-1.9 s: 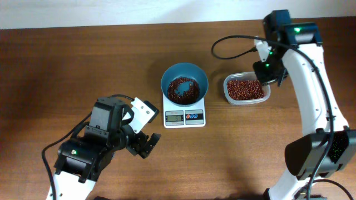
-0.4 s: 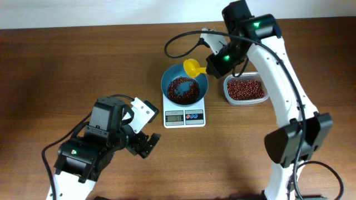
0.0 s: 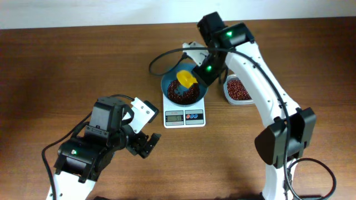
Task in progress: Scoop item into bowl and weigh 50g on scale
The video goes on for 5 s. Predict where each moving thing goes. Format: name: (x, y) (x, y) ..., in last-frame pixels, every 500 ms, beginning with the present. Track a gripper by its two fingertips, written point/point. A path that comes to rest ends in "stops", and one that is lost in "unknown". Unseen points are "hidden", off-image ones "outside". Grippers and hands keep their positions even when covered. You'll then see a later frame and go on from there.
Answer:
yellow scoop: (193, 79) (190, 82) (186, 85) (182, 89) (180, 92) (183, 89) (186, 83) (186, 79) (186, 74) stops
robot's right gripper: (200, 80)/(200, 80) (198, 83)/(198, 83) (194, 86)/(194, 86) (189, 91)/(189, 91) (186, 94)/(186, 94) (194, 88)/(194, 88) (197, 85)/(197, 85) (201, 75)/(201, 75) (196, 74)/(196, 74) (197, 78)/(197, 78) (199, 78)/(199, 78)

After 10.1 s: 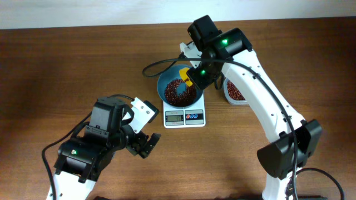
yellow scoop: (191, 77) (191, 77) (190, 79) (191, 78) (190, 78) (191, 76) (193, 74) (195, 73) (197, 76) (190, 80) (184, 85)
robot's right gripper: (199, 81)/(199, 81) (199, 82)/(199, 81) (198, 83)/(198, 83) (200, 83)/(200, 83) (197, 82)/(197, 82) (198, 79)/(198, 79) (200, 77)/(200, 77) (200, 77)/(201, 77) (206, 79)/(207, 79) (198, 82)/(198, 81) (191, 87)/(191, 87)

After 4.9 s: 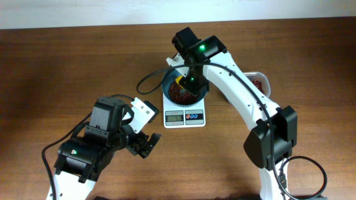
yellow scoop: (185, 83) (179, 88) (183, 84) (190, 73) (202, 58) (244, 56) (258, 63) (266, 76) (265, 82) (283, 50) (300, 79)
robot's right gripper: (194, 86)/(194, 86) (188, 91)/(188, 91) (195, 83)/(196, 83) (197, 80)/(197, 80) (209, 60)/(209, 60) (250, 59)/(250, 59) (262, 65)/(262, 65) (271, 80)/(271, 80) (266, 83)/(266, 83) (285, 58)/(286, 58) (345, 112)/(346, 112)

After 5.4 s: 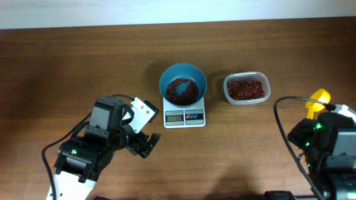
yellow scoop: (314, 108) (295, 117) (291, 126) (291, 130) stops
robot's right gripper: (307, 122)/(307, 122) (288, 127)/(288, 127) (283, 132)/(283, 132) (272, 122)/(284, 142) (279, 135)/(291, 158) (281, 134)/(303, 153) (275, 131)/(298, 148) (274, 120)/(299, 137) (293, 110)/(324, 127) (278, 119)/(308, 128) (270, 117)/(300, 122)

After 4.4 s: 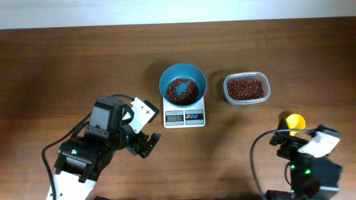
robot's left gripper: (137, 116)/(159, 136) (137, 116)/(159, 136) (137, 116)/(159, 136) (137, 116)/(159, 136) (137, 116)/(159, 136) (136, 117)/(159, 137) (89, 117)/(122, 125) (80, 126)/(112, 126) (80, 129)/(111, 127) stops
robot's right gripper: (282, 119)/(313, 129) (271, 118)/(302, 125) (262, 118)/(292, 121) stops

